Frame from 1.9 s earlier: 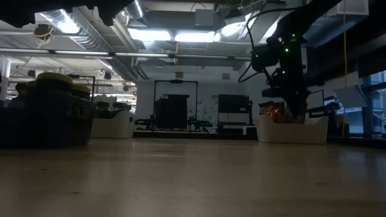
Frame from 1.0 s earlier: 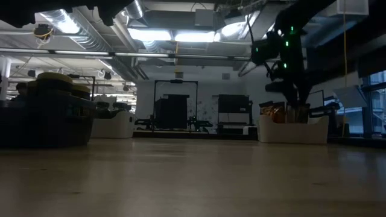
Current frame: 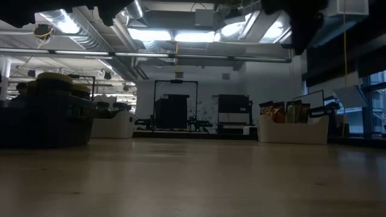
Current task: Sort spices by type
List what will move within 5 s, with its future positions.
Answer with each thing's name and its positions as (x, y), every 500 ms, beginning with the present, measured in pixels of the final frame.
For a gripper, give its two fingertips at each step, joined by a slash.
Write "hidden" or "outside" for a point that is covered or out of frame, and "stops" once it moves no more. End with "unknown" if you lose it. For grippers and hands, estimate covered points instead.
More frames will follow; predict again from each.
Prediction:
robot's right gripper: (295, 50)/(298, 55) (293, 29)/(294, 41) (315, 23)/(317, 46) outside outside outside outside outside outside outside outside

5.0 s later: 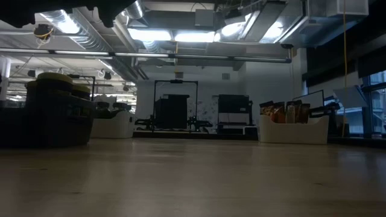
dark spice canister with yellow lid: hidden hidden (353, 70) (283, 71) (255, 71) (245, 68) (234, 77) (230, 95) (228, 113) stops
robot's left gripper: outside outside (142, 12)/outside (155, 34)/(151, 22) (185, 55)/(183, 51) (214, 75)/(213, 74) (214, 91)/(214, 90) (202, 102)/(202, 102) (191, 94)/(191, 93) (199, 86)/(198, 83) (220, 51)/(220, 30)
robot's right gripper: outside outside (372, 65)/(356, 73) (281, 68)/(283, 73) (250, 69)/(256, 74) (241, 65)/(248, 71) (215, 66)/(224, 72) (214, 91)/(222, 93) (208, 105)/(218, 108) (218, 50)/(223, 65) (283, 26)/(284, 32)

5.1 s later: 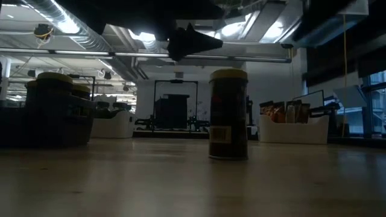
dark spice canister with yellow lid: (229, 115) (229, 115) (228, 115) (228, 115) (224, 107) (203, 75) (131, 8) (55, 12) (21, 51) (16, 88) (15, 99)
robot's left gripper: (223, 44)/(224, 18) (226, 46)/(228, 17) (235, 78)/(243, 62) (231, 99)/(238, 89) (234, 95)/(235, 91) (211, 58)/(212, 51) outside (66, 5)/outside (36, 39)/(25, 31) (33, 69)/(25, 68) (33, 86)/(24, 87)
robot's right gripper: (292, 36)/(292, 39) (308, 87)/(312, 77) (306, 97)/(311, 87) (303, 95)/(309, 85) (301, 93)/(307, 83) (300, 95)/(306, 85) stops

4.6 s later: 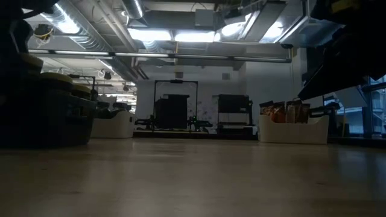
dark spice canister with yellow lid: (16, 95) (15, 100) (13, 105) (11, 110) stops
robot's left gripper: (33, 72)/(25, 71) (32, 89)/(23, 90) (33, 88)/(21, 90) (42, 59)/(30, 54) (120, 35)/(110, 21) (154, 32)/(152, 29) (139, 29)/(139, 28) (114, 33)/(114, 33) (108, 39)/(108, 39) (98, 52)/(98, 51) (98, 51)/(97, 51)
robot's right gripper: (300, 96)/(306, 86) (299, 96)/(306, 86) (299, 96)/(305, 86) (296, 95)/(304, 87) (272, 100)/(278, 93) (249, 86)/(249, 84) (251, 71)/(250, 72) (281, 64)/(280, 65) (299, 62)/(298, 63) (299, 64)/(298, 65) (299, 66)/(298, 67)

